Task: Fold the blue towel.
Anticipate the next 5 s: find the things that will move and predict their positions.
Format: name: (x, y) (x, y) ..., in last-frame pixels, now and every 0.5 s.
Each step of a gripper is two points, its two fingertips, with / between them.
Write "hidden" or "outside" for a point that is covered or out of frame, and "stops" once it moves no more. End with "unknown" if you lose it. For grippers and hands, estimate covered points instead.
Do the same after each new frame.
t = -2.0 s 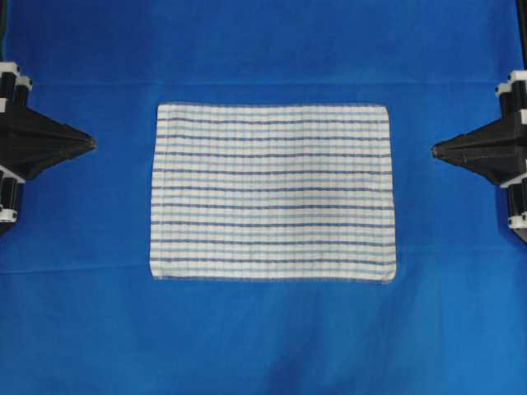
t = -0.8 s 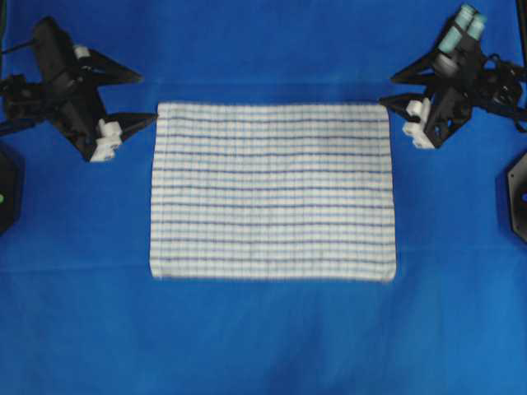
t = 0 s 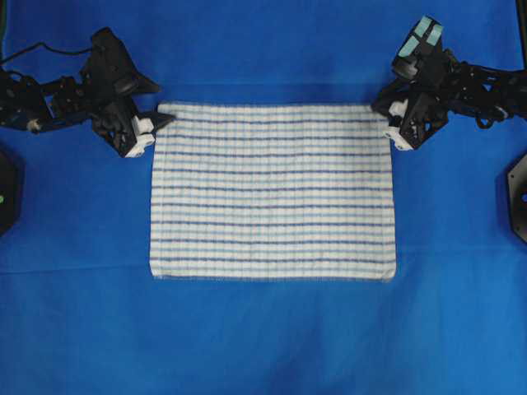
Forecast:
blue-striped white towel: (273, 193) (273, 191) (273, 197) (273, 206) (273, 223) (272, 230) stops
robot's left gripper: (160, 89)/(174, 119) (167, 110)/(170, 114) (166, 103)/(168, 108) (165, 149)/(166, 155) (164, 212)/(164, 217) (157, 245)/(156, 250) (157, 246)/(156, 253) (155, 231)/(150, 269) (162, 182)/(162, 221) (160, 175)/(163, 211) (160, 179)/(163, 209)
robot's right gripper: (374, 114)/(388, 90) (376, 107)/(384, 94) (375, 98)/(383, 84) (380, 150)/(385, 134) (389, 216)/(391, 199) (394, 249)/(394, 232) (388, 257)/(389, 240) (389, 277)/(391, 229) (383, 206)/(393, 163) (382, 201)/(394, 161) (381, 202)/(391, 167)

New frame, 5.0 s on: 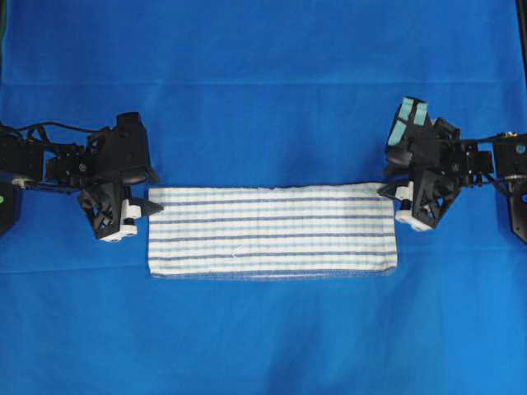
blue-striped white towel: (272, 232) (272, 232) (276, 203) (279, 178) (293, 158) (317, 141) (343, 134) (359, 135) (331, 142) (302, 146) (299, 147)
robot's left gripper: (159, 181)/(162, 208) (157, 193)/(158, 197) (158, 182)/(159, 187) (154, 177)/(154, 182) (202, 215)/(202, 220) (289, 249)/(288, 254) (345, 259)/(344, 264) (381, 252)/(381, 257) (306, 252)/(306, 257) (274, 255)/(274, 260) (276, 250)/(275, 264)
robot's right gripper: (381, 202)/(390, 169) (381, 201)/(385, 185) (390, 176)/(394, 159) (399, 169)/(403, 151) (384, 103)/(392, 88) (352, 35)/(363, 20) (339, 6)/outside (368, 6)/outside (316, 23)/(326, 8) (282, 25)/(291, 9) (279, 33)/(296, 3)

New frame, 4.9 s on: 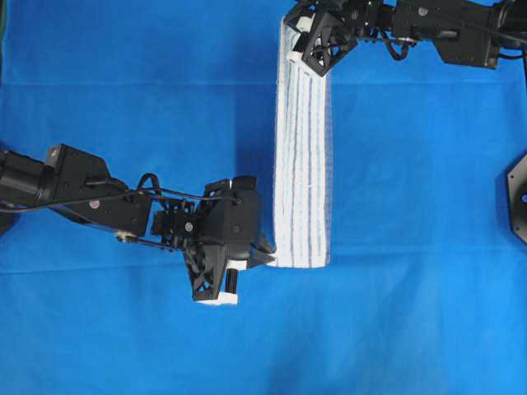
blue-striped white towel: (302, 146) (285, 153) (285, 153) (285, 153) (285, 153) (285, 153) (285, 153) (285, 151) (286, 145) (286, 148) (286, 169)
robot's left gripper: (276, 254)/(275, 260) (254, 227)/(249, 276) (224, 149)/(226, 199) (167, 107)/(171, 160) (191, 64)/(204, 111) (230, 24)/(253, 63) (244, 22)/(269, 59) (252, 31)/(261, 43) (258, 36)/(260, 40) (259, 23)/(262, 27) (260, 105)/(261, 110)
robot's right gripper: (282, 27)/(292, 8) (296, 30)/outside (343, 97)/(357, 48) (386, 141)/(394, 88) (378, 98)/(396, 51) (336, 61)/(361, 22) (318, 59)/(343, 25) (321, 50)/(331, 36) (321, 47)/(330, 35) (324, 38)/(333, 26) (336, 99)/(343, 85)

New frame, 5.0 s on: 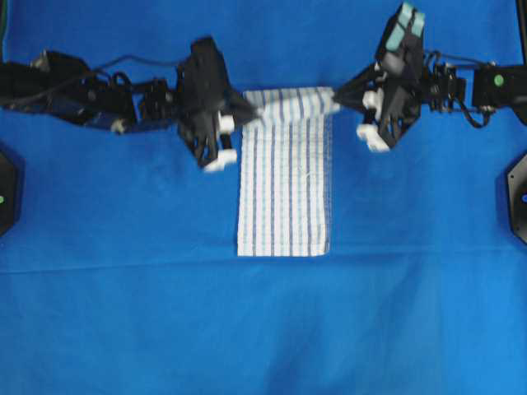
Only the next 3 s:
blue-striped white towel: (286, 171) (285, 183) (284, 195) (284, 197) stops
robot's left gripper: (260, 110)/(261, 115) (253, 193)/(253, 198) (247, 222)/(247, 227) (247, 223)/(246, 229) (247, 203)/(242, 250) (210, 184)/(203, 237) (124, 136)/(116, 196)
robot's right gripper: (336, 104)/(343, 89) (333, 186)/(335, 170) (330, 223)/(331, 207) (330, 233)/(330, 216) (326, 249)/(329, 204) (359, 219)/(360, 165) (431, 176)/(433, 116)

